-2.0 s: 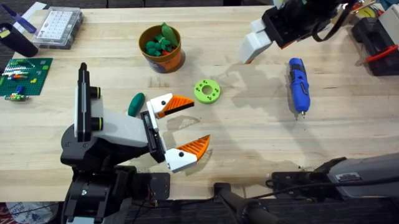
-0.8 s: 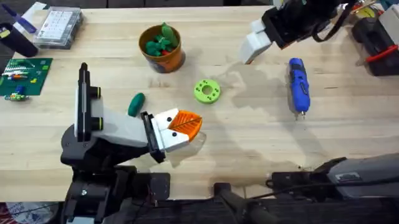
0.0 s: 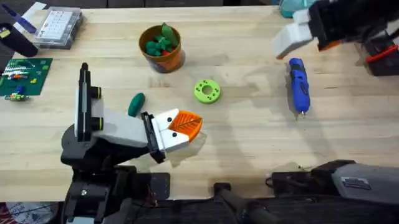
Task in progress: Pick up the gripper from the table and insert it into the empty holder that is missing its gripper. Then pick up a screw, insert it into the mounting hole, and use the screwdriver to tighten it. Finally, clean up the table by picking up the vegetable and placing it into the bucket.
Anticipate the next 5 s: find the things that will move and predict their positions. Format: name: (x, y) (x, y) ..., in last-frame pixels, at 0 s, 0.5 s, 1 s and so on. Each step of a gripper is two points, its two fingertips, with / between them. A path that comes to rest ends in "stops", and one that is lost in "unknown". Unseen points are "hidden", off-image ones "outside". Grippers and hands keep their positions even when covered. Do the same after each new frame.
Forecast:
blue electric screwdriver: (299, 86) (299, 86) (299, 86) (299, 86) (299, 86) (299, 87) (314, 79) (349, 52) (379, 31) (383, 34) (359, 29)
robot's right gripper: (278, 57)/(316, 49) (297, 80)/(331, 82) (291, 71)/(320, 73) (280, 79)/(305, 79) (283, 80)/(304, 78) (294, 78)/(294, 78) (301, 77)/(301, 77) (337, 35)/(337, 35) outside outside outside

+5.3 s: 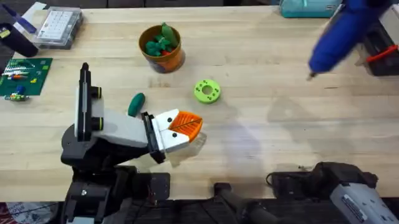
blue electric screwdriver: (345, 26) (288, 26) (219, 25) (179, 34) (167, 45) (161, 45) (155, 48) (147, 53) (141, 57) (140, 60) (139, 62)
robot's right gripper: outside outside outside outside (139, 14)/(139, 14) (132, 23)/(132, 23) (132, 23)/(132, 23) (123, 42)/(123, 42) (121, 51)/(121, 51) (121, 57)/(121, 57) (122, 61)/(122, 61)

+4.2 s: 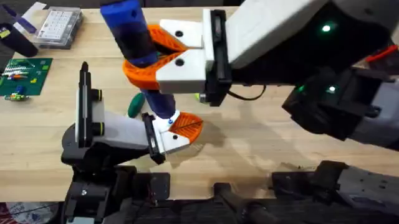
blue electric screwdriver: (140, 59) (139, 61) (139, 62) (139, 63) (131, 45) (132, 27) (171, 34) (210, 42) (242, 47) (241, 45) (240, 44)
robot's right gripper: (121, 54)/(121, 54) (121, 58)/(121, 58) (122, 62)/(122, 62) (122, 63)/(122, 63) (109, 41)/(109, 41) outside (169, 12)/(169, 12) (211, 30)/(211, 30) (226, 46)/(226, 46) (230, 50)/(230, 49) (229, 57)/(229, 30)

